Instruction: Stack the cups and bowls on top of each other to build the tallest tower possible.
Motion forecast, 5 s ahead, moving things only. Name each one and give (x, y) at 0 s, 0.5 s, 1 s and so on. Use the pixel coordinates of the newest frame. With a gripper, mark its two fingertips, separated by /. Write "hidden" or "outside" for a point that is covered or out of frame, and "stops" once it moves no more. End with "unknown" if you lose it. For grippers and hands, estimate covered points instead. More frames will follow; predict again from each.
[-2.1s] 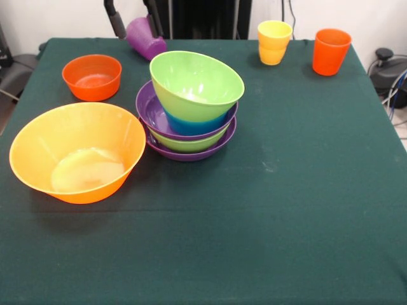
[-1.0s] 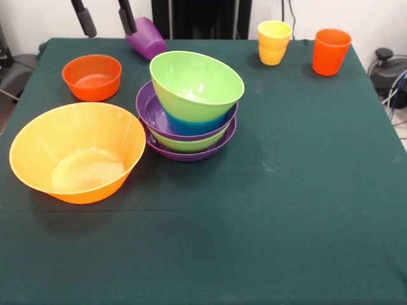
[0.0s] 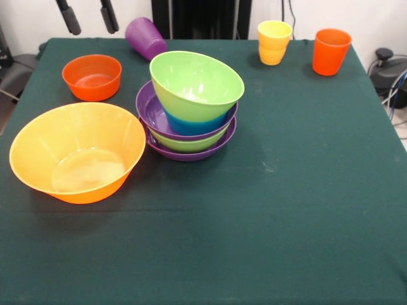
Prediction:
gripper: (110, 31)/(83, 32) (101, 41)/(74, 42) (121, 52)/(95, 54) (124, 56)/(99, 57) (120, 58)/(95, 58) (119, 65)/(96, 65) (127, 75)/(104, 76) (127, 81)/(106, 81) (125, 81)/(104, 81) (126, 81)/(105, 80) (120, 78)/(100, 77)

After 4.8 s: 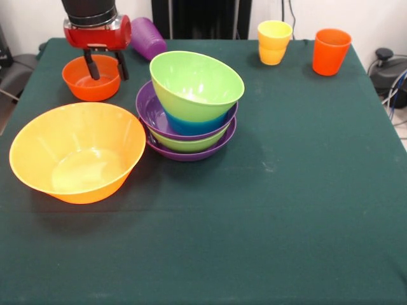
small orange bowl: (92, 78) (92, 78) (92, 78) (92, 78) (92, 78) (93, 75) (92, 72) (92, 70) (83, 70) (79, 70) (78, 69)
gripper: (124, 80)/(103, 79) (116, 77)/(96, 75) (122, 78)/(104, 76) (130, 80)/(112, 78) (130, 81)/(113, 80) (127, 75)/(109, 73) (125, 71)/(108, 69) (128, 74)/(111, 72) (126, 74)/(110, 72) (110, 80)/(107, 79) (110, 80)/(107, 79)

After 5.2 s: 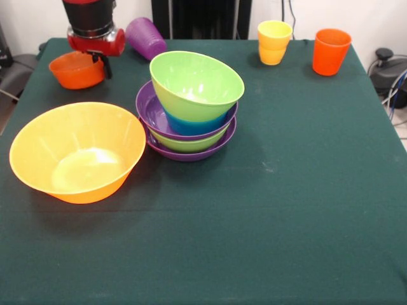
small orange bowl: (78, 69) (83, 63) (91, 49) (103, 30) (113, 19) (128, 16) (152, 17) (175, 20) (192, 27) (201, 34) (204, 42)
gripper: (107, 78)/(107, 78) (113, 70)/(113, 70) (123, 53)/(123, 53) (139, 34)/(139, 34) (148, 22)/(148, 22) (166, 19)/(166, 19) (193, 19)/(193, 19) (214, 20)/(214, 20) (230, 31)/(230, 31) (240, 38)/(240, 38) (238, 43)/(238, 43)

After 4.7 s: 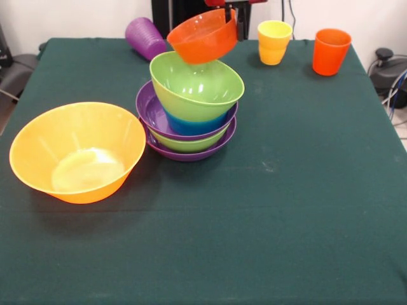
small orange bowl: (203, 36) (205, 46) (209, 56) (215, 59) (208, 59) (202, 58) (200, 60) (197, 60) (206, 69) (213, 76) (213, 76)
gripper: (240, 39)/(240, 39) (239, 47)/(239, 47) (250, 59)/(250, 59) (256, 62)/(256, 62) (245, 62)/(245, 62) (239, 63)/(239, 63) (237, 65)/(237, 65) (233, 65)/(233, 65) (234, 65)/(231, 65) (245, 65)/(220, 65) (248, 64)/(223, 64)

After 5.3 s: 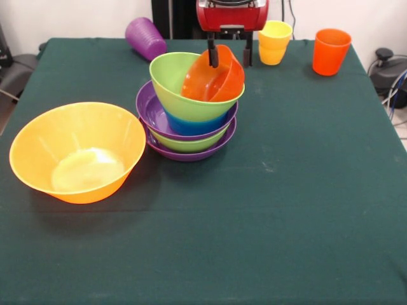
small orange bowl: (213, 76) (212, 76) (209, 76) (205, 78) (203, 79) (201, 79) (199, 78) (201, 82) stops
gripper: (246, 66)/(222, 66) (243, 66)/(218, 66) (241, 66)/(217, 66) (238, 75)/(214, 74) (237, 80)/(214, 79) (236, 78)/(212, 77) (227, 55)/(202, 53) (222, 40)/(196, 38) (224, 40)/(198, 38) (227, 41)/(201, 39) (230, 45)/(205, 44)

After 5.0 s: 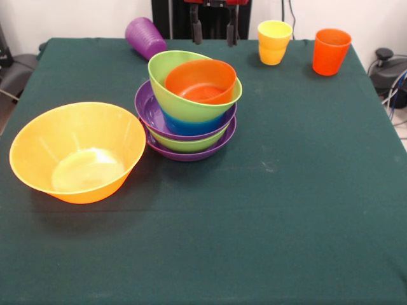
gripper: (230, 45)/(205, 43) (231, 47)/(206, 45) (230, 46)/(205, 44) (230, 45)/(204, 44) (229, 43)/(203, 41) (212, 23)/(186, 20) (188, 27)/(162, 23) (184, 60)/(158, 57) (188, 65)/(161, 63) (185, 49)/(157, 47) (165, 58)/(135, 56)

